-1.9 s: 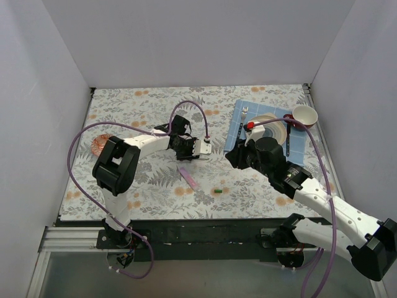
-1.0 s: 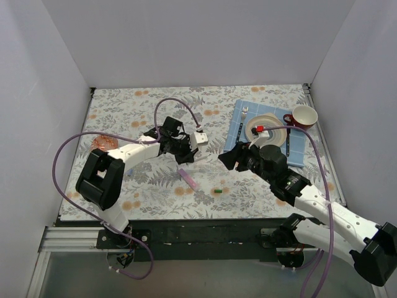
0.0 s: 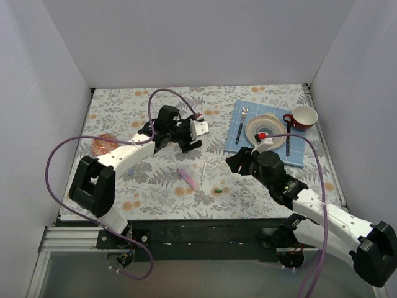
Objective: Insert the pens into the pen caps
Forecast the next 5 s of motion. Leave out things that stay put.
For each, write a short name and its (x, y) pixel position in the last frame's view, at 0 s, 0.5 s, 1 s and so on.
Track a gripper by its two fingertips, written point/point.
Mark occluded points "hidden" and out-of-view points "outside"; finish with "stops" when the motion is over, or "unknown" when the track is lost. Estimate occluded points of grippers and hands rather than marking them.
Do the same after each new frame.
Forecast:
thin white pen: (203, 173) (203, 173) (203, 173) (203, 173) (203, 173) (216, 172) (213, 165) (208, 169) (207, 170) hidden (205, 152)
robot's left gripper: (196, 132)/(199, 146) (165, 134)/(185, 141) (147, 138)/(169, 135) (143, 136)/(166, 132) (143, 136)/(166, 132) (160, 139)/(177, 145) (188, 146)/(192, 164) (199, 153)/(197, 170) (206, 164)/(205, 169) (204, 162)/(205, 165) (208, 151)/(210, 153)
robot's right gripper: (226, 159)/(236, 159) (216, 158)/(222, 159) (201, 166)/(208, 167) (203, 172)/(208, 173) (205, 174)/(207, 174) (216, 173)/(218, 173) (211, 167)/(213, 166) (206, 170)/(207, 169) (204, 171)/(205, 171) (202, 155)/(212, 148) (208, 143)/(218, 137)

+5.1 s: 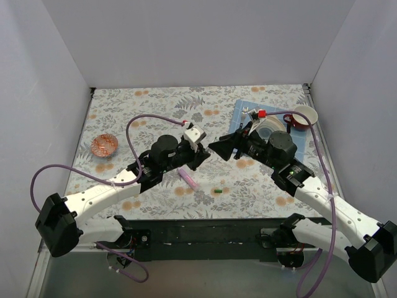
thin white pen: (205, 152) (196, 145) (182, 137) (185, 139) (181, 136) stops
small green pen cap: (218, 191) (218, 191) (218, 191) (218, 191) (218, 191) (218, 191) (218, 191) (217, 192) (217, 182) (221, 179) (228, 179)
robot's left gripper: (208, 152)/(210, 154) (199, 148)/(201, 149) (187, 141)/(189, 142) (187, 142)/(189, 143) (185, 140)/(186, 140) (184, 139)/(186, 139) (184, 139)/(186, 140) (184, 139)/(186, 140) (183, 139)/(185, 139) stops
robot's right gripper: (209, 144)/(219, 138) (219, 142)/(229, 140) (227, 179)/(236, 180) (225, 185)/(232, 190) (218, 189)/(224, 195) (216, 186)/(220, 192) (216, 188)/(220, 193) (221, 191)/(221, 191) (216, 178)/(216, 178) (223, 176)/(224, 175) (225, 178)/(228, 177)

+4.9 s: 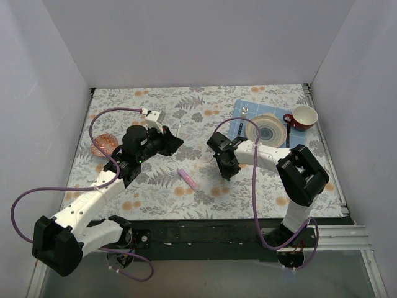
thin white pen: (177, 133) (181, 138) (193, 167) (201, 169) (205, 167) (207, 165) (203, 165) (169, 148) hidden hidden hidden
small green pen cap: (228, 179) (227, 179) hidden hidden (210, 151) (210, 151) hidden hidden (138, 152) (135, 158) hidden
robot's left gripper: (181, 140)/(183, 140) (184, 143)/(186, 144) (194, 175)/(196, 176) (206, 179)/(207, 180) (209, 174)/(210, 174) (210, 173)/(211, 173) (209, 175)/(210, 176) (162, 148)/(164, 147) (134, 145)/(137, 143) (131, 155)/(133, 154) (139, 151)/(141, 150)
robot's right gripper: (226, 178)/(229, 177) (226, 177)/(226, 177) (220, 163)/(220, 163) (212, 144)/(212, 144) (211, 149)/(211, 149) (211, 148)/(211, 148) (211, 146)/(211, 146) (206, 151)/(208, 151) (196, 153)/(200, 152) (196, 157)/(201, 155) (199, 155)/(204, 153)

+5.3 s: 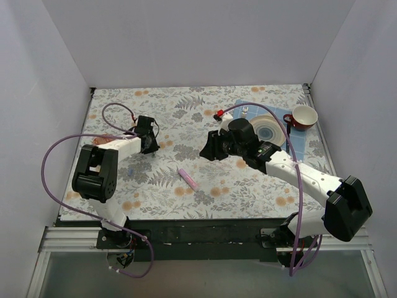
robot's left gripper: (152, 150)/(154, 149) (137, 141)/(139, 139) (133, 145)/(135, 144) (136, 151)/(139, 151) (141, 156)/(143, 156) (160, 159)/(163, 159) (182, 150)/(184, 151) (189, 148)/(191, 148) (191, 147)/(192, 148) (191, 149)/(194, 151) (192, 151)/(193, 152)
robot's right gripper: (200, 153)/(206, 151) (191, 147)/(198, 144) (179, 142)/(186, 139) (184, 145)/(191, 143) (189, 144)/(196, 141) (192, 144)/(199, 141) (192, 139)/(198, 139) (186, 139)/(190, 139) (185, 140)/(185, 140) (187, 137)/(187, 137) (190, 133)/(190, 133)

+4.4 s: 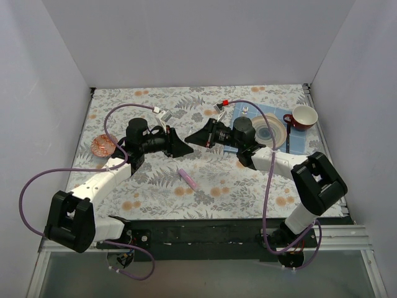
thin white pen: (188, 140) (189, 136) (191, 133) (192, 130) (194, 129) (213, 133) (216, 134) (218, 134) (219, 134) (219, 139) (210, 158)
small green pen cap: hidden hidden hidden hidden hidden (144, 147) (144, 147) (144, 147) (144, 147) (147, 149) (164, 151)
robot's left gripper: (191, 148)/(194, 150) (192, 152)/(193, 153) (193, 147)/(194, 148) (194, 147)/(195, 148) (191, 148)/(195, 150) (154, 126)/(158, 119) (138, 144)/(140, 138) (139, 148)/(142, 142) (141, 150)/(143, 146) (144, 149)/(144, 148) (162, 145)/(163, 143)
robot's right gripper: (186, 138)/(186, 138) (190, 134)/(190, 134) (188, 134)/(190, 133) (184, 136)/(185, 136) (187, 132)/(187, 132) (207, 134)/(208, 134) (211, 136)/(212, 135) (212, 136)/(213, 135) (213, 135)/(214, 135) (213, 138)/(215, 138) (205, 164)/(206, 163)

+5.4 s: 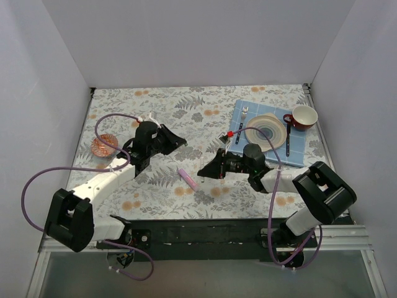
thin white pen: (202, 169) (196, 168) (193, 165) (192, 165) (194, 166) (197, 167) (213, 166) (232, 163) (240, 162) (248, 160) (249, 160)
small green pen cap: (186, 145) (190, 142) (192, 146) (192, 147) hidden hidden hidden (214, 199) stops
robot's left gripper: (183, 141)/(184, 140) (188, 139)/(189, 139) (190, 141)/(191, 141) (190, 142)/(191, 142) (190, 144)/(191, 144) (191, 146)/(191, 146) (185, 149)/(192, 150) (199, 167)/(205, 167) (209, 187)/(219, 183) (204, 197)/(213, 194) (205, 201)/(214, 197)
robot's right gripper: (197, 172)/(198, 172) (190, 171)/(190, 171) (188, 168)/(188, 168) (187, 169)/(188, 169) (188, 169)/(188, 169) (189, 169)/(190, 169) (210, 168)/(211, 168) (230, 164)/(232, 164) (239, 161)/(241, 161) (244, 162)/(246, 162) (245, 162)/(247, 161)

